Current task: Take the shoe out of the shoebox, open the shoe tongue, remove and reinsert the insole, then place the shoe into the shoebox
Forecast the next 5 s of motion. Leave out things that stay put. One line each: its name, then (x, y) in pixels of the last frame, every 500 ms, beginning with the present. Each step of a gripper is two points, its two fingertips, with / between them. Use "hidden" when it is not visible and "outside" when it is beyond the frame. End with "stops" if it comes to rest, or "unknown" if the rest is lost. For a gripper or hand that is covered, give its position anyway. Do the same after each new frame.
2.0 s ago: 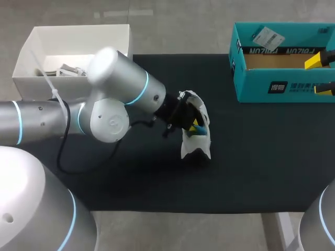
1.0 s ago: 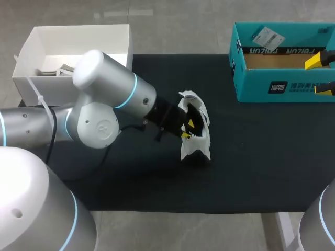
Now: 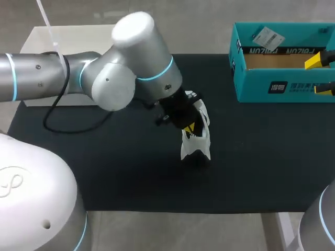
robot's left gripper: (191, 130)/(191, 130) (190, 129)/(190, 129) (192, 137)/(192, 137) (194, 144)/(194, 144) (199, 140)/(199, 140) (200, 144)/(200, 144) (200, 134)/(200, 134) (197, 142)/(197, 142) (202, 137)/(202, 137) (202, 147)/(202, 147) (198, 122)/(198, 122)

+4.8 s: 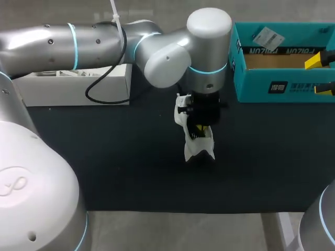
robot's left gripper: (203, 130)/(203, 130) (197, 121)/(197, 121) (205, 122)/(189, 124) (208, 119)/(184, 123) (208, 113)/(183, 117) (200, 92)/(177, 98) (190, 94)/(186, 96) (190, 105)/(190, 105) (188, 107)/(188, 107) (195, 115)/(195, 115) (192, 106)/(192, 106)

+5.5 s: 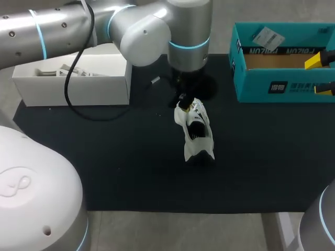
white sneaker: (196, 129) (196, 129) (196, 129) (196, 129) (196, 129) (195, 127) (193, 115) (191, 102) (189, 99) (187, 85) (185, 75)
black and blue insole: (196, 128) (196, 128) (196, 128) (196, 128) (196, 128) (195, 125) (193, 114) (191, 104) (189, 100) (187, 86) hidden
robot's left gripper: (186, 111)/(186, 111) (190, 119)/(190, 122) (196, 122)/(200, 141) (204, 133)/(206, 156) (201, 144)/(204, 163) (205, 153)/(206, 160) (205, 151)/(206, 155) (197, 134)/(198, 138) (195, 132)/(196, 135) (192, 118)/(193, 122) (188, 97)/(189, 101)

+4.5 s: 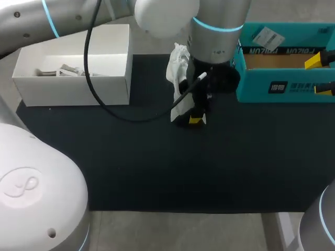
white sneaker: (187, 85) (185, 75) (184, 65) (174, 55) (150, 45) (132, 40) (104, 35) (97, 33) (87, 32) (72, 27) (56, 16)
robot's left gripper: (192, 118)/(193, 122) (188, 97)/(189, 101) (188, 96)/(189, 100) (179, 90)/(180, 93) (147, 76)/(147, 79) (120, 65)/(119, 68) (90, 57)/(89, 60) (82, 56)/(81, 58) (79, 56)/(78, 58) (61, 49)/(60, 52) (45, 38)/(45, 40)

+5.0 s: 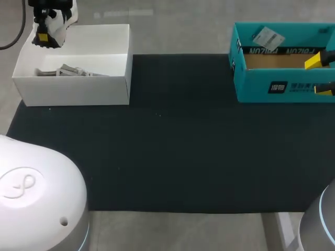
white sneaker: (56, 16) (47, 9) (49, 10) (53, 13) (59, 18) (67, 22) (69, 29) (71, 32) (75, 33) (77, 37) (78, 45)
robot's left gripper: (45, 38)/(45, 40) (41, 31)/(40, 33) (42, 31)/(41, 34) (41, 31)/(41, 33) (32, 34)/(30, 36) (30, 29)/(27, 30) (30, 28)/(26, 28) (29, 28)/(25, 28) (35, 30)/(31, 30) (38, 33)/(34, 33) (39, 42)/(35, 42)

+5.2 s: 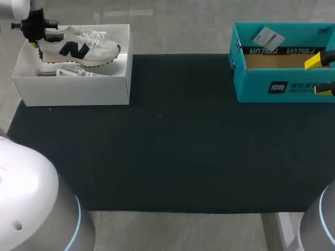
white sneaker: (79, 49) (80, 56) (80, 62) stops
robot's left gripper: (41, 47)/(37, 47) (43, 56)/(39, 56) (45, 63)/(41, 63) (51, 53)/(33, 53) (51, 44)/(27, 44) (44, 57)/(24, 56) (41, 70)/(22, 70) (41, 74)/(23, 74) (39, 78)/(29, 78) (38, 81)/(29, 81) (36, 82)/(33, 82)

